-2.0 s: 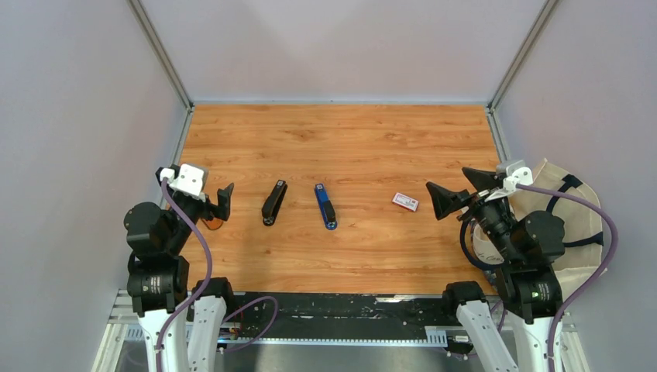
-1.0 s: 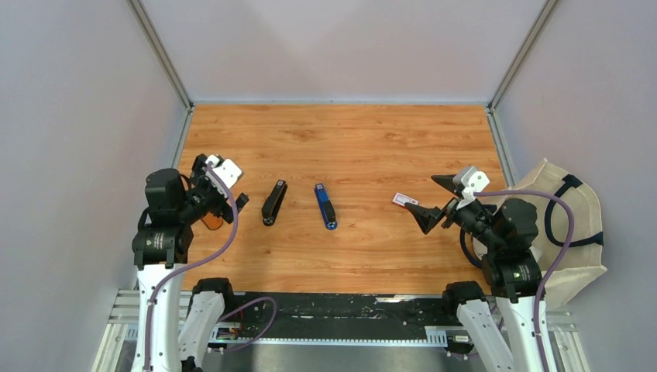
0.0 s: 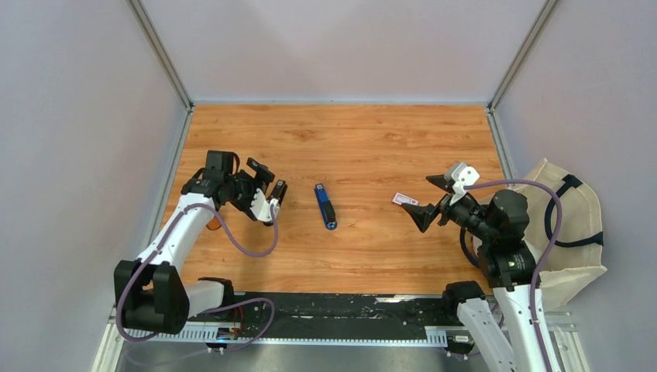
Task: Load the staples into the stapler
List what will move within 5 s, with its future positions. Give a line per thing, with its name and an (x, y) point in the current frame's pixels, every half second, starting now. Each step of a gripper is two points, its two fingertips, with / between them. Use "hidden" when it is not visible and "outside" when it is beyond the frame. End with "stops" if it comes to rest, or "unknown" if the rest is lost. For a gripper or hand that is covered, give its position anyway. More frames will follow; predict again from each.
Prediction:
black stapler: (274, 202) (274, 202) (274, 202) (274, 203) (277, 205) (282, 204) (284, 204) (284, 204) (286, 206) (294, 209) (300, 215)
robot's left gripper: (267, 169)/(257, 194) (280, 195)/(266, 218) (295, 195)/(279, 215) (306, 193)/(290, 212) (300, 187)/(282, 204) (295, 192)/(284, 202) (293, 197)/(287, 202) (292, 201)/(286, 208) (288, 196)/(287, 205) (294, 199)/(295, 208) (298, 207)/(299, 216)
robot's right gripper: (402, 203)/(425, 178) (399, 204)/(421, 179) (399, 204)/(421, 179) (399, 204)/(421, 178) (399, 204)/(421, 179) (398, 203)/(421, 179) (398, 203)/(420, 180) (398, 204)/(420, 180) (388, 200)/(407, 178) (349, 209)/(358, 185) (316, 208)/(321, 191)

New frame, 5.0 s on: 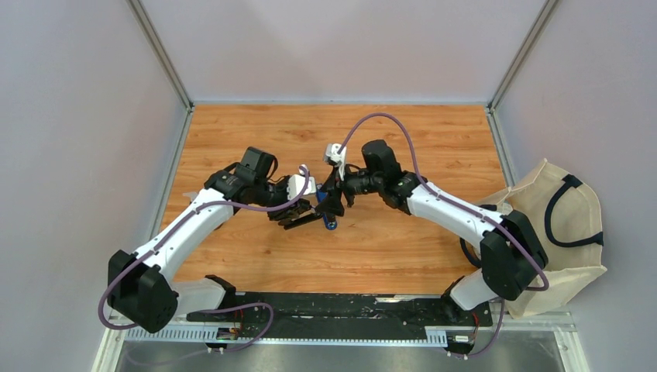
black stapler: (301, 216) (302, 215) (292, 211) (278, 208) (281, 196) (286, 198) (290, 203) (291, 207) (288, 202) stops
robot's left gripper: (298, 207)/(299, 216) (297, 206)/(299, 214) (287, 197)/(289, 205) (291, 186)/(294, 194) (292, 179)/(295, 187) (292, 183)/(294, 191) (296, 191)/(298, 199) (299, 195)/(300, 202) (295, 182)/(297, 188) (285, 171)/(289, 178) (272, 179)/(278, 184)
robot's right gripper: (315, 208)/(320, 191) (312, 211)/(314, 202) (313, 210)/(313, 208) (304, 220)/(304, 218) (303, 218)/(303, 216) (324, 212)/(323, 196) (314, 207)/(313, 188) (302, 212)/(302, 206) (302, 205)/(302, 202) (293, 201)/(295, 198) (292, 210)/(295, 207)

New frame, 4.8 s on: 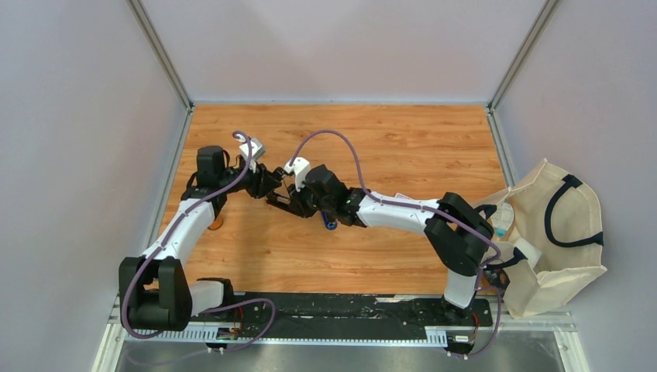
robot's left gripper: (276, 176)/(282, 182) (269, 182)/(274, 187) (263, 176)/(269, 180) (256, 170)/(261, 173) (255, 180)/(255, 180) (252, 158)/(252, 158) (254, 164)/(254, 164) (264, 161)/(264, 161) (314, 161)/(314, 170) (335, 204)/(329, 212) (331, 207)/(324, 215)
robot's right gripper: (291, 206)/(294, 204) (292, 212)/(295, 210) (293, 211)/(295, 208) (292, 209)/(295, 206) (296, 221)/(299, 219) (296, 222)/(298, 219) (294, 229)/(304, 218) (296, 215)/(310, 196) (361, 198)/(376, 178) (377, 198)/(392, 180) (376, 201)/(389, 183)

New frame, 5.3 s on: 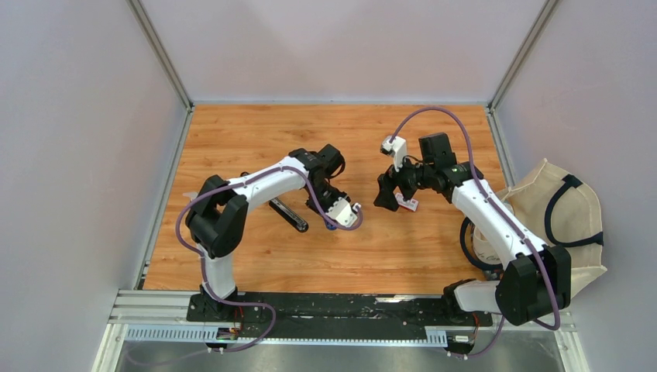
robot's left gripper: (333, 207)/(326, 216) (336, 210)/(330, 217) (339, 211)/(325, 226) (337, 217)/(331, 224) (339, 212)/(335, 219) (341, 206)/(339, 214) (342, 199)/(341, 206) (342, 194)/(341, 202) (344, 194)/(343, 201) (343, 197)/(341, 204) (342, 190)/(340, 198)
robot's right gripper: (375, 202)/(389, 184) (375, 204)/(388, 186) (375, 205)/(388, 187) (375, 205)/(388, 188) (383, 203)/(394, 185) (371, 207)/(375, 197) (350, 208)/(353, 202) (347, 214)/(348, 210) (349, 204)/(351, 200) (347, 204)/(350, 199) (349, 208)/(350, 205)

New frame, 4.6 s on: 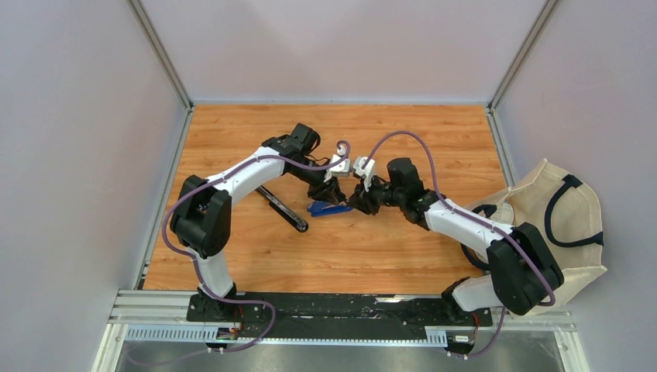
robot's left gripper: (342, 197)/(340, 204) (343, 189)/(342, 196) (343, 195)/(342, 202) (347, 196)/(345, 203) (347, 197)/(345, 204) (340, 190)/(339, 197) (330, 184)/(330, 191) (318, 173)/(319, 181) (300, 157)/(300, 157) (319, 178)/(323, 197) (332, 168)/(337, 189)

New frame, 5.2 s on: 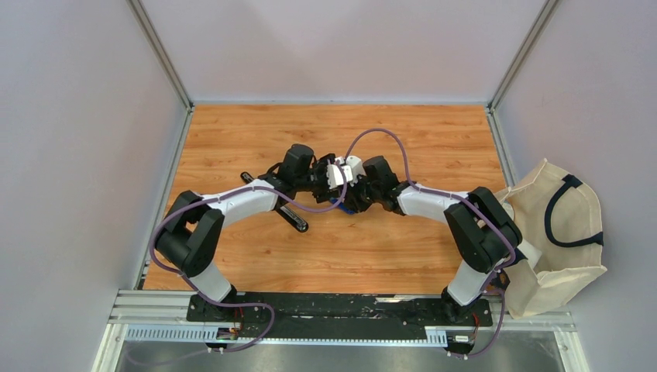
blue stapler: (336, 200) (336, 200) (336, 199) (336, 198) (334, 194) (333, 192) (329, 189) (327, 189) (325, 189) stops
robot's left gripper: (336, 171)/(341, 192) (335, 173)/(341, 193) (332, 172)/(339, 189) (330, 171)/(338, 187) (329, 168)/(338, 184) (321, 159)/(332, 174) (298, 145)/(312, 157) (289, 138)/(303, 150) (289, 143)/(302, 156) (289, 151)/(301, 164) (273, 134)/(291, 151)

